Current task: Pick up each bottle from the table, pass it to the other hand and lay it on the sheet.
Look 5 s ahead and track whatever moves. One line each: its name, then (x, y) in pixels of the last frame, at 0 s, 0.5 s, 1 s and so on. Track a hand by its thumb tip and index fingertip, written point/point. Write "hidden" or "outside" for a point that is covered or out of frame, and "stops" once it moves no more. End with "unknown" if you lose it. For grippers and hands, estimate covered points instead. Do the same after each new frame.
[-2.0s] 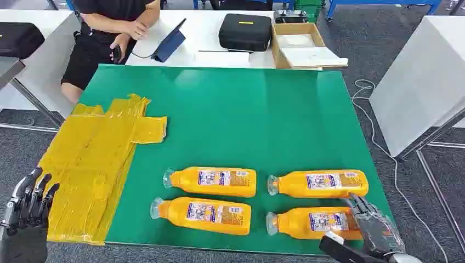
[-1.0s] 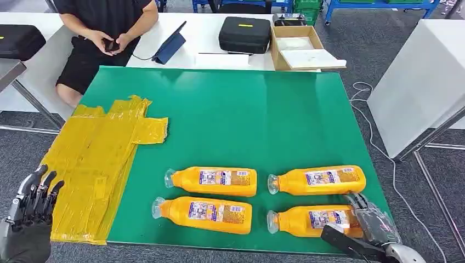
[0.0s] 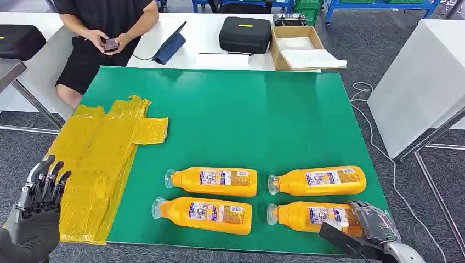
orange juice bottle: (318, 218) (318, 219) (313, 231) (312, 237) (318, 234) (341, 222) (373, 209) (370, 181) (325, 161) (298, 149) (272, 139)
left robot hand: (2, 231)/(52, 156) (8, 230)/(59, 156) (10, 235)/(62, 162) (9, 237)/(62, 165) (11, 237)/(65, 164) (18, 236)/(72, 162) (32, 240)/(87, 167) (40, 240)/(96, 170) (74, 233)/(120, 169) (112, 242)/(127, 170) (141, 241)/(137, 167)
right robot hand: (336, 237)/(348, 201) (336, 238)/(347, 204) (334, 251)/(343, 215) (335, 258)/(342, 218) (345, 257)/(348, 211) (373, 249)/(372, 194) (393, 238)/(400, 184) (372, 210)/(394, 168) (328, 190)/(349, 154) (303, 180)/(324, 145) (281, 173)/(301, 137)
human hand on the left: (108, 38)/(108, 53) (107, 33)/(109, 41) stops

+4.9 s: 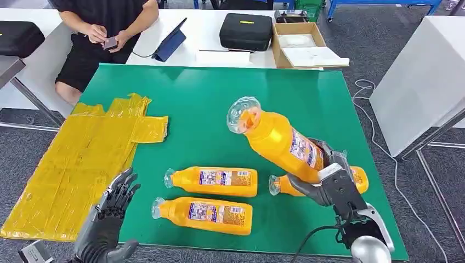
orange juice bottle: (281, 142) (234, 126) (187, 117) (161, 133) (151, 143) (151, 150) (152, 150) (148, 154) (130, 166) (110, 169) (96, 158)
left robot hand: (136, 243)/(132, 169) (163, 232)/(158, 160) (175, 211)/(171, 142) (173, 173)/(159, 113) (167, 157)/(153, 106) (160, 156)/(152, 113) (161, 156)/(153, 121) (156, 158)/(149, 127) (133, 170)/(128, 137) (120, 174)/(112, 143) (110, 170)/(106, 136)
right robot hand: (288, 175)/(310, 139) (250, 166)/(269, 126) (214, 158)/(231, 119) (191, 171)/(207, 133) (181, 180)/(197, 142) (180, 185)/(195, 147) (180, 185)/(195, 147) (188, 182)/(204, 142) (240, 166)/(258, 121) (312, 171)/(314, 119) (357, 191)/(345, 134)
human hand on the left: (106, 33)/(108, 41) (106, 33)/(108, 41) (106, 33)/(109, 41) (104, 33)/(107, 41) (103, 33)/(106, 40) (103, 32)/(105, 39) (104, 35)/(103, 48) stops

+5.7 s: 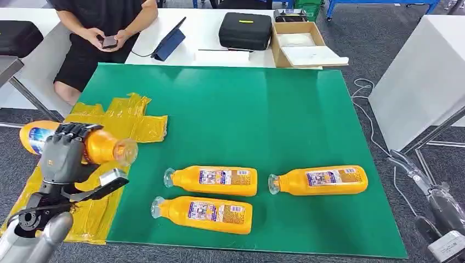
orange juice bottle: (76, 143) (107, 161) (119, 161) (124, 157) (145, 145) (142, 134) (105, 132) (87, 130) (93, 132) (112, 136) (118, 139)
left robot hand: (96, 164)/(97, 127) (120, 181)/(124, 146) (130, 181)/(135, 147) (137, 176)/(139, 142) (160, 163)/(164, 128) (155, 153)/(161, 116) (127, 147)/(125, 110) (113, 144)/(109, 108) (116, 146)/(112, 109) (114, 152)/(112, 112) (76, 161)/(88, 120)
right robot hand: (419, 220)/(389, 154) (420, 228)/(389, 163) (418, 230)/(388, 167) (400, 234)/(379, 171) (371, 229)/(357, 170) (370, 230)/(355, 171) (372, 234)/(352, 173) (373, 238)/(351, 176) (371, 239)/(350, 177) (374, 243)/(354, 180) (388, 237)/(372, 175)

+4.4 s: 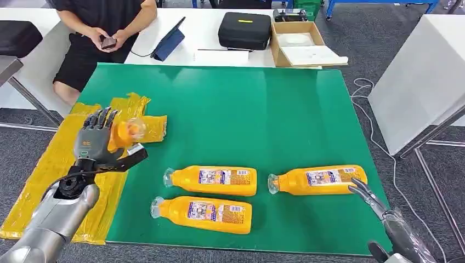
orange juice bottle: (110, 136) (116, 139) (123, 142) (129, 145) (129, 145) (125, 133) (98, 74) (101, 4) (152, 6) (105, 13) hidden
left robot hand: (121, 150)/(116, 110) (84, 160)/(93, 119) (46, 169)/(69, 127) (9, 178)/(45, 135) (9, 191)/(48, 147) (9, 202)/(53, 156) (11, 203)/(65, 152) (23, 193)/(77, 146) (19, 197)/(75, 150) (15, 196)/(72, 148) (10, 192)/(68, 145)
right robot hand: (371, 244)/(350, 181) (385, 238)/(369, 176) (398, 232)/(387, 171) (412, 226)/(405, 166) (406, 219)/(418, 163) (399, 213)/(427, 160) (384, 215)/(417, 158) (374, 209)/(386, 167) (359, 201)/(372, 159) (353, 190)/(366, 150) (346, 191)/(356, 154)
human hand on the left: (108, 36)/(102, 48) (105, 38)/(103, 49) (102, 40)/(105, 49) (100, 42)/(106, 50) (108, 86)/(102, 93) (111, 110)/(97, 119) (94, 57)/(90, 77) (101, 9)/(112, 20) (150, 5)/(156, 15) (102, 17)/(110, 31) outside

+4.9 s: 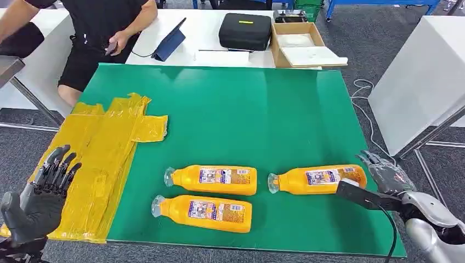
orange juice bottle: (319, 181) (319, 181) (319, 181) (319, 180) (319, 179) (317, 177) (313, 185) (325, 168) (344, 158) (317, 117) (271, 106)
left robot hand: (10, 194)/(68, 146) (9, 186)/(67, 139) (6, 184)/(65, 138) (5, 178)/(63, 135) (4, 173)/(61, 131) (7, 165)/(64, 126) (17, 163)/(71, 126) (46, 184)/(87, 142) (85, 200)/(99, 152) (116, 208)/(116, 154) (147, 204)/(145, 146)
right robot hand: (347, 190)/(359, 154) (339, 192)/(347, 156) (331, 190)/(338, 154) (329, 191)/(336, 158) (327, 192)/(333, 161) (325, 193)/(335, 166) (322, 201)/(333, 175) (341, 189)/(347, 154) (366, 185)/(364, 141) (322, 152)/(341, 110) (266, 147)/(297, 113)
human hand on the left: outside outside (93, 17)/(97, 25) (93, 19)/(99, 28) (94, 20)/(100, 31) (98, 23)/(104, 33) (100, 23)/(103, 29) (99, 19)/(102, 24) (95, 19)/(98, 24) (90, 32)/(92, 40) (76, 69)/(67, 76)
human hand on the right: (110, 41)/(107, 53) (112, 44)/(110, 56) (116, 15)/(102, 25) (111, 16)/(100, 27) (106, 17)/(97, 28) (110, 21)/(101, 32) (112, 21)/(103, 31) (112, 19)/(101, 29) (111, 19)/(100, 30) (112, 20)/(101, 30) (143, 12)/(135, 25)

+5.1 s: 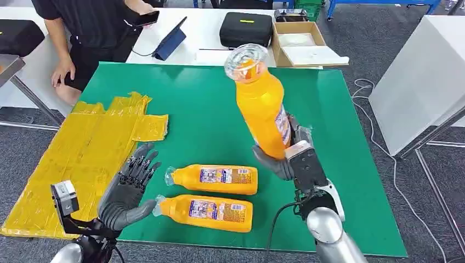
orange juice bottle: (262, 106) (214, 121) (169, 137) (161, 147) (160, 149) (161, 150) (162, 151) (163, 152) (160, 152) (158, 158) (148, 158)
left robot hand: (154, 203)/(151, 145) (160, 183)/(153, 130) (161, 156)/(147, 118) (163, 156)/(154, 112) (167, 153)/(161, 108) (168, 154)/(160, 116) (169, 155)/(160, 123) (170, 156)/(160, 126) (168, 157)/(159, 125) (159, 160)/(150, 127) (152, 161)/(139, 128)
right robot hand: (255, 147)/(288, 116) (219, 161)/(244, 126) (188, 177)/(203, 137) (182, 182)/(195, 145) (177, 182)/(193, 145) (177, 184)/(193, 146) (177, 185)/(193, 147) (177, 186)/(193, 147) (181, 186)/(194, 139) (212, 163)/(226, 125) (239, 149)/(248, 117)
human hand on the right: (151, 10)/(144, 24) (151, 17)/(159, 20) (119, 23)/(125, 29) (116, 39)/(121, 44) stops

